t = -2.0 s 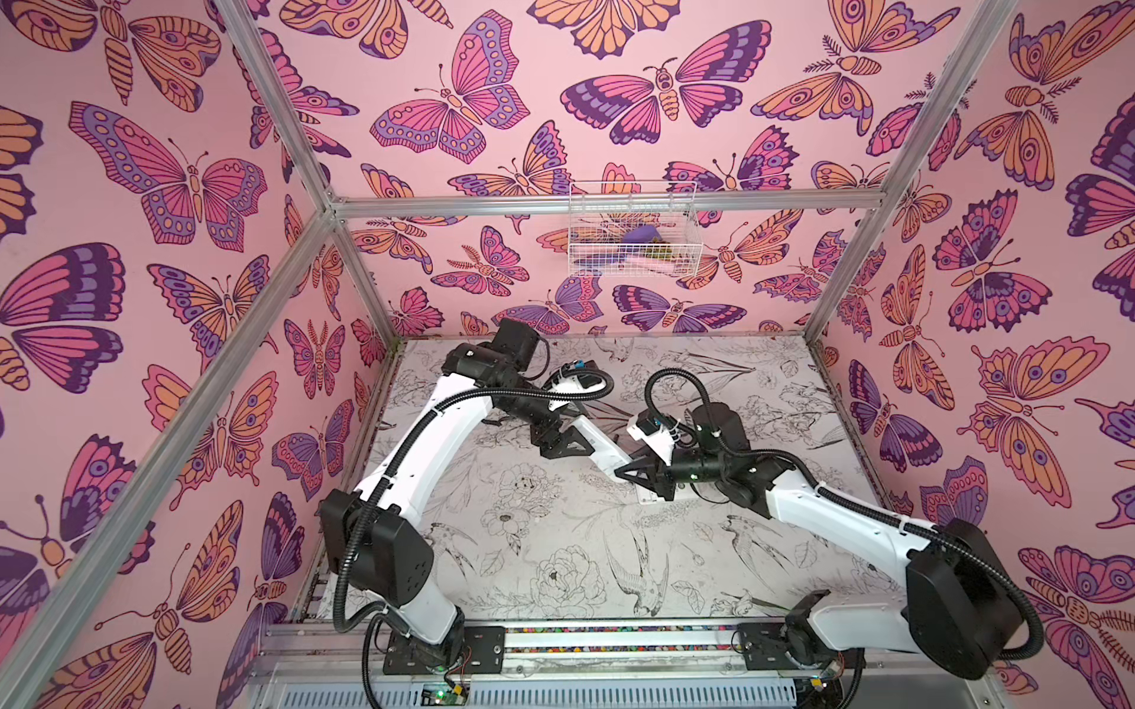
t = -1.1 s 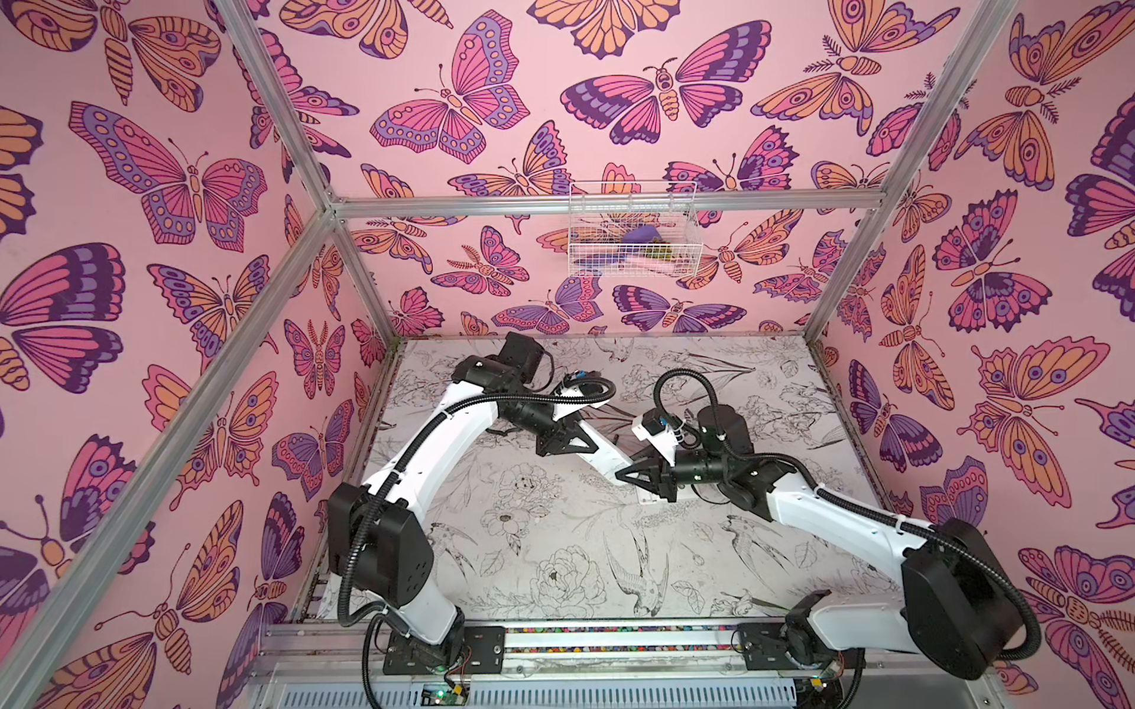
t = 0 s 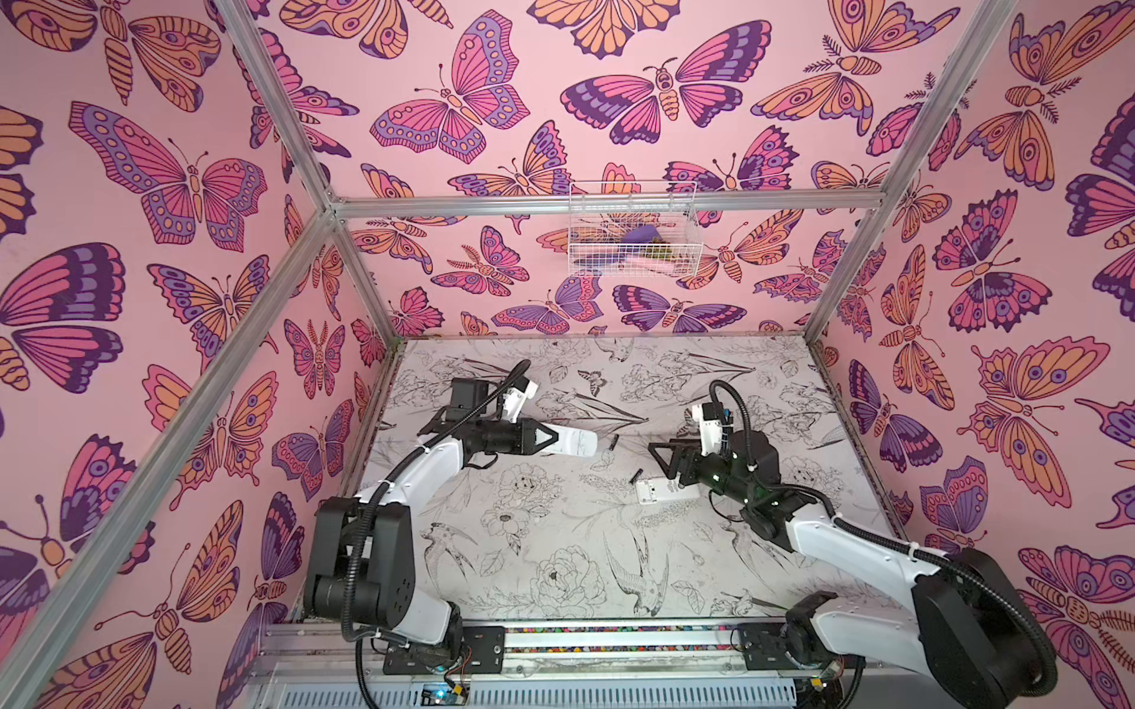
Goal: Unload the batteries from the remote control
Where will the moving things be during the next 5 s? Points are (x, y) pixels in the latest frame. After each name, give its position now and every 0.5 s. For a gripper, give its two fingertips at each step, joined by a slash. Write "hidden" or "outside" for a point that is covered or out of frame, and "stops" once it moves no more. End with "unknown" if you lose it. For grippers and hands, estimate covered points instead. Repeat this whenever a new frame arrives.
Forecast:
right gripper: (667, 473)/(647, 445) (650, 464)/(635, 441) (633, 453)/(624, 436) (625, 447)/(618, 433) (616, 442)/(610, 430) (606, 439)/(598, 428) (596, 440)/(592, 433) stops

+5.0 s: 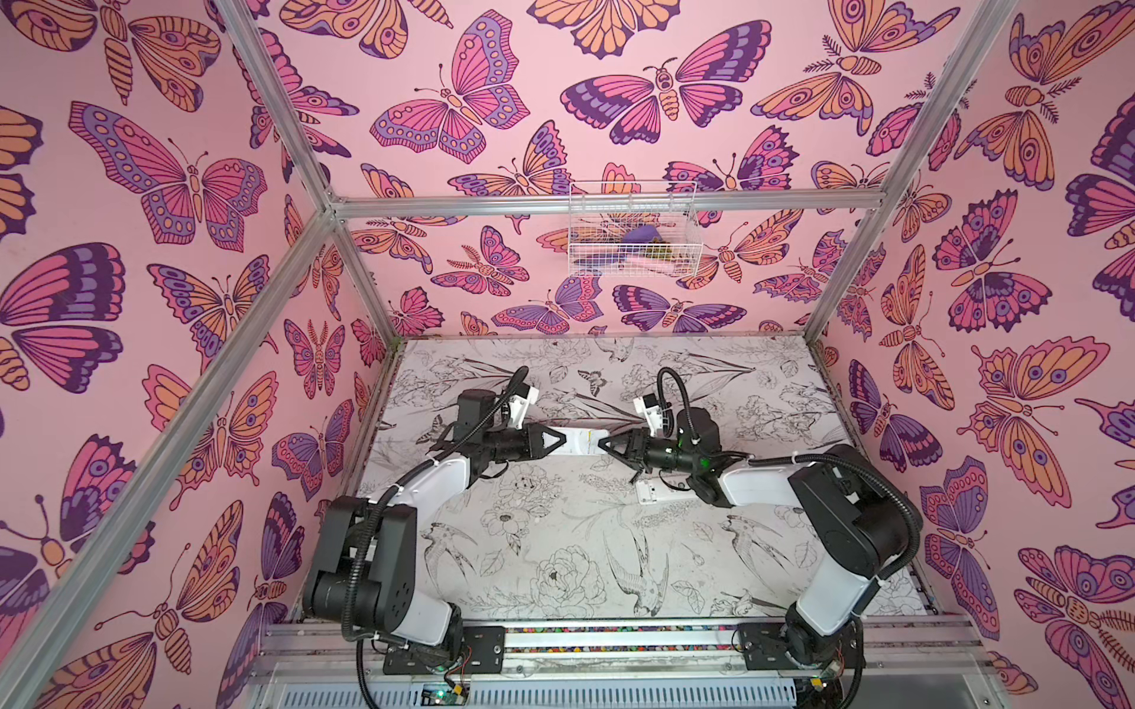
white remote control: (571, 441) (569, 445) (575, 452) (561, 459) (566, 484) stops
white battery cover: (603, 441) (610, 445) (645, 426) (644, 573) stops
left gripper: (567, 441)/(564, 434) (567, 443)/(564, 436) (569, 450)/(566, 443) (563, 457)/(559, 452) (569, 482)/(566, 475) (566, 482)/(563, 475) (557, 478)/(552, 467) (535, 460)/(534, 447) (526, 446)/(526, 433) (522, 435)/(523, 422) (529, 406)/(533, 394)
right gripper: (599, 445)/(598, 440) (601, 447)/(599, 441) (635, 425)/(633, 420) (665, 457)/(663, 450) (690, 486)/(690, 477) (693, 477)/(690, 466) (693, 474)/(688, 463) (693, 470)/(688, 460) (693, 467)/(687, 456) (691, 463)/(686, 454) (685, 451)/(683, 445)

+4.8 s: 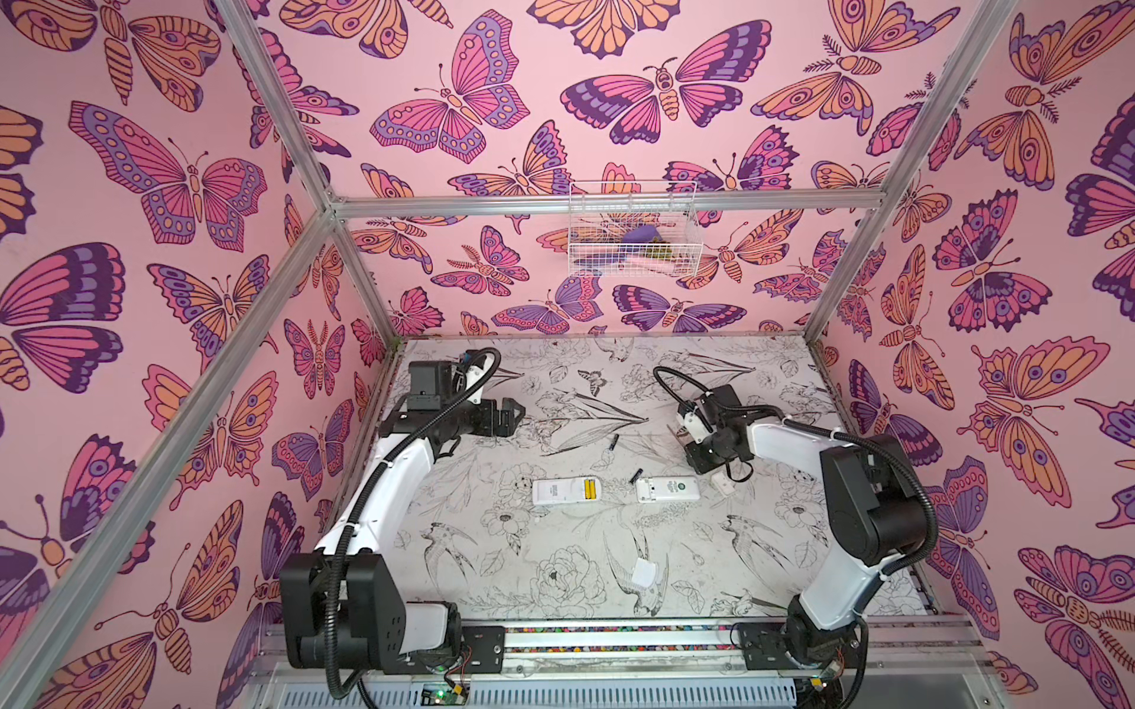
small clear-handled screwdriver: (685, 450) (674, 418) (638, 445) (628, 470) (624, 467) (604, 448) (581, 418) (589, 407) (604, 405) (610, 403) (610, 397)
left gripper: (520, 422)/(523, 408) (543, 383)/(548, 374) (575, 395)/(564, 370) (599, 443)/(594, 418) (605, 449)/(602, 434) (591, 438)/(590, 431) (568, 415)/(568, 410) (577, 405)/(577, 400) (593, 401)/(593, 396) stops
right gripper: (690, 461)/(686, 454) (677, 436)/(677, 431) (644, 461)/(645, 456) (631, 480)/(633, 475) (630, 482)/(633, 473) (639, 475)/(649, 459) (670, 469)/(668, 440) (669, 442)/(654, 415) (644, 412)/(632, 396) (630, 410)/(622, 397) (629, 407)/(622, 394)

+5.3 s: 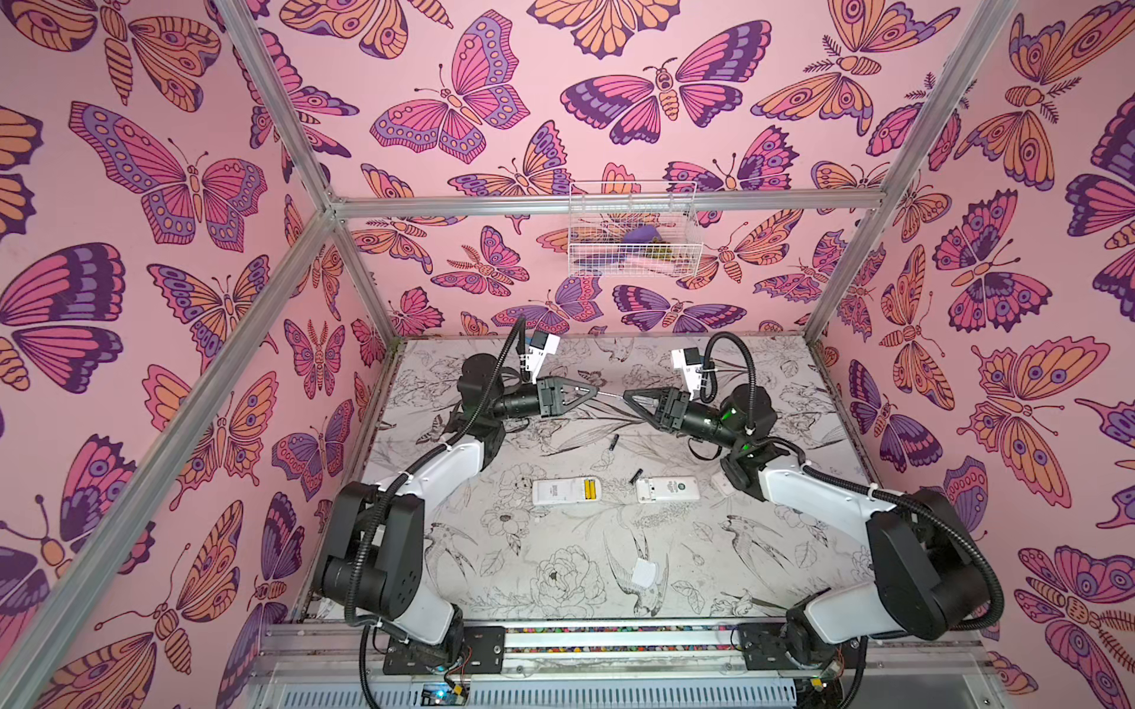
small clear-handled screwdriver: (610, 395) (613, 395) (614, 394) (624, 405) (636, 417) (644, 431) (637, 460) (629, 489) (618, 491) (614, 488) (611, 485)
left gripper: (598, 393)/(598, 388) (602, 395)/(602, 390) (601, 392)/(600, 385) (588, 399)/(587, 391) (574, 406)/(574, 397) (561, 419)/(561, 407) (555, 462)/(553, 441) (549, 505)/(545, 476) (556, 513)/(552, 482) stops
right gripper: (631, 406)/(624, 392) (627, 397)/(621, 386) (616, 395)/(614, 390) (628, 408)/(626, 402) (641, 421)/(639, 416) (651, 436)/(650, 431) (642, 464)/(641, 457) (633, 491)/(633, 484) (620, 492)/(620, 485) (614, 488)/(616, 482) (611, 485)/(613, 479)

